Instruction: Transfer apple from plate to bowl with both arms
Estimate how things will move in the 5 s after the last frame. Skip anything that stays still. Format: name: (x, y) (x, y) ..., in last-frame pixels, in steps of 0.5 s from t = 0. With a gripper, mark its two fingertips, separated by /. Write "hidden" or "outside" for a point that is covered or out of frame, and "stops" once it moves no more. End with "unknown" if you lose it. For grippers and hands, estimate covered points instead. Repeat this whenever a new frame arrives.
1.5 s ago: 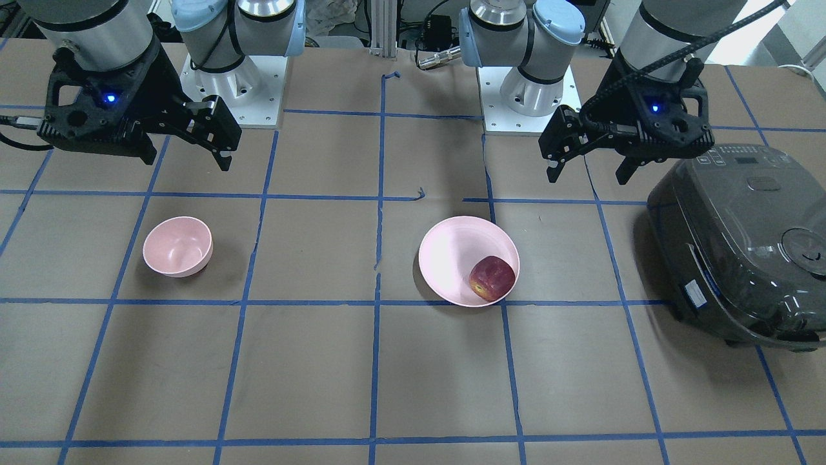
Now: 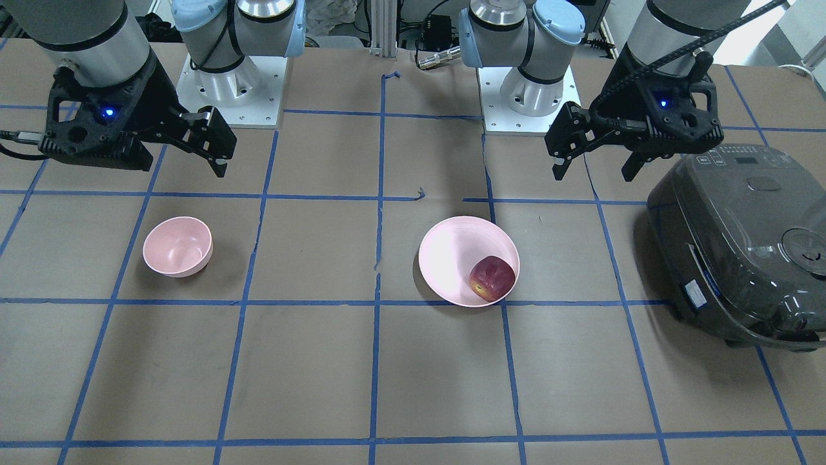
small pink bowl: (177, 247) (177, 247) (177, 247) (177, 247) (177, 247) (177, 247) (177, 247) (194, 249) (248, 255) (280, 254) (301, 249)
robot's left gripper: (621, 179)/(560, 177) (624, 177)/(562, 176) (619, 179)/(559, 178) (598, 197)/(544, 202) (557, 238)/(516, 257) (528, 261)/(493, 285) (512, 277)/(481, 303) (508, 276)/(477, 301) (508, 284)/(481, 298) (533, 287)/(500, 293) (525, 285)/(489, 283)
robot's right gripper: (221, 170)/(153, 165) (219, 171)/(152, 165) (220, 171)/(153, 166) (213, 173)/(147, 168) (154, 204)/(92, 202) (144, 250)/(93, 252) (164, 251)/(125, 253) (150, 253)/(146, 253) (194, 259)/(192, 259) (282, 249)/(280, 249) (295, 243)/(292, 243)

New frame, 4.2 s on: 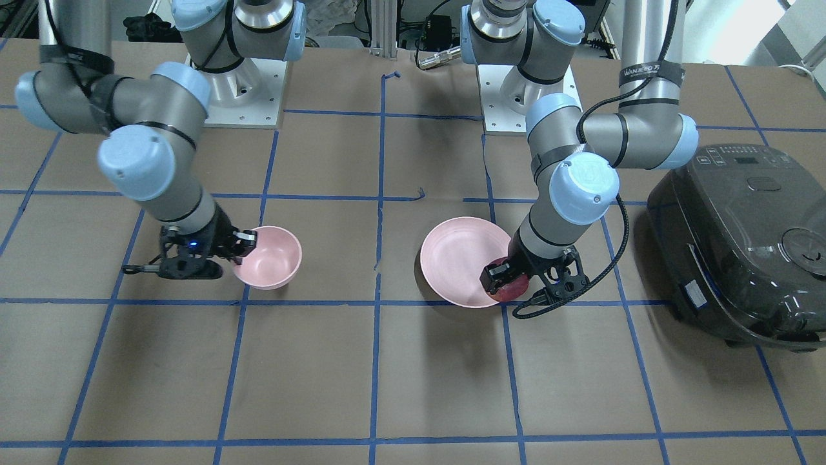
red apple: (506, 280) (500, 279) (495, 277) (465, 272) (411, 264) (369, 258) (335, 254) (329, 251) (323, 248) stops
small pink bowl: (267, 257) (288, 252) (308, 247) (319, 244) stops
robot's left gripper: (517, 285)/(489, 297) (534, 287)/(499, 289) (519, 283)/(482, 281) (494, 281)/(457, 281) (428, 268)/(392, 270) (371, 253)/(334, 256) (346, 256)/(310, 260) (337, 252)/(302, 256) (345, 251)/(302, 255) (396, 268)/(345, 270) (518, 264)/(464, 263)
robot's right gripper: (235, 259)/(233, 259) (290, 244)/(288, 244) (296, 247)/(285, 247) (286, 214)/(235, 212) (255, 159)/(184, 156) (251, 156)/(179, 152) (250, 156)/(178, 152) stops

